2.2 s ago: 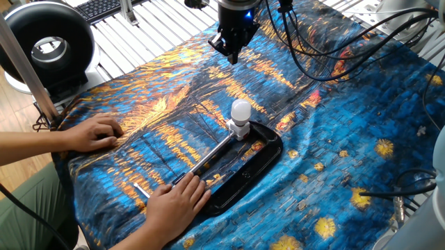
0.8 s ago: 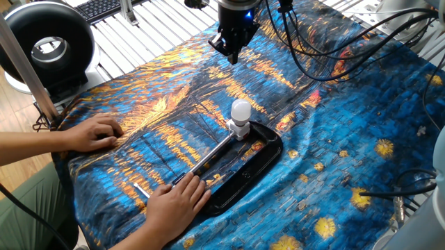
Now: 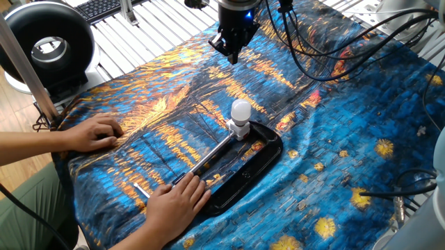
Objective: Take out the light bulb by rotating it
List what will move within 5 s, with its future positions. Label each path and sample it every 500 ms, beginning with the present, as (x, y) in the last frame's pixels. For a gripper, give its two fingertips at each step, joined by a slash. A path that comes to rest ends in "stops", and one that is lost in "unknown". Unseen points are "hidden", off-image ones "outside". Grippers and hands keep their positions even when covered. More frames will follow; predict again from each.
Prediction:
gripper: (232, 63)/(232, 63) (227, 65)/(234, 62) (222, 70)/(240, 59) (222, 72)/(244, 58) (228, 73)/(241, 65) (228, 73)/(243, 64) (231, 74)/(249, 62) (239, 71)/(239, 71) (231, 75)/(248, 64) (234, 78)/(253, 63) (241, 73)/(241, 73)

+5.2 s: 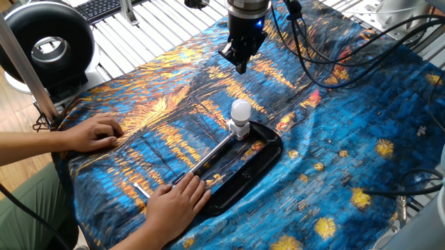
gripper: (240, 73)/(241, 73) (238, 73)/(238, 73) (237, 73)/(237, 73) (235, 72)/(235, 72) (235, 70)/(235, 70) (234, 69)/(234, 69) (234, 72)/(236, 70) (231, 82)/(241, 76) (233, 94)/(245, 87) (240, 100)/(253, 90) (242, 105)/(254, 94)

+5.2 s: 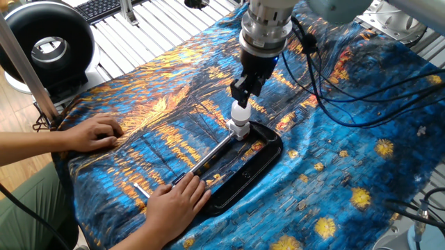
gripper: (241, 106)/(253, 96) (237, 108)/(250, 97) (239, 109)/(251, 98) (240, 109)/(252, 97) (239, 109)/(251, 97) (238, 110)/(250, 99) (236, 111)/(248, 100) (234, 113)/(246, 102) (234, 114)/(246, 103) (237, 114)/(246, 106) (240, 113)/(246, 107)

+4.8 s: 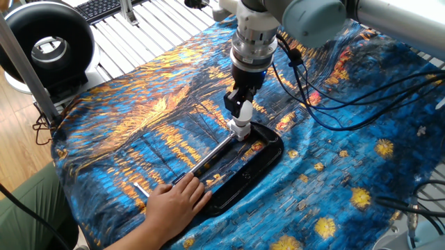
gripper: (240, 113)/(246, 107) (240, 112)/(247, 106) (242, 111)/(249, 105) (242, 111)/(248, 104) (245, 108)/(247, 106) (246, 107)/(246, 107) (244, 107)/(244, 107) (243, 106)/(244, 106) (244, 106)/(244, 106) (239, 106)/(239, 105) (234, 105)/(234, 104)

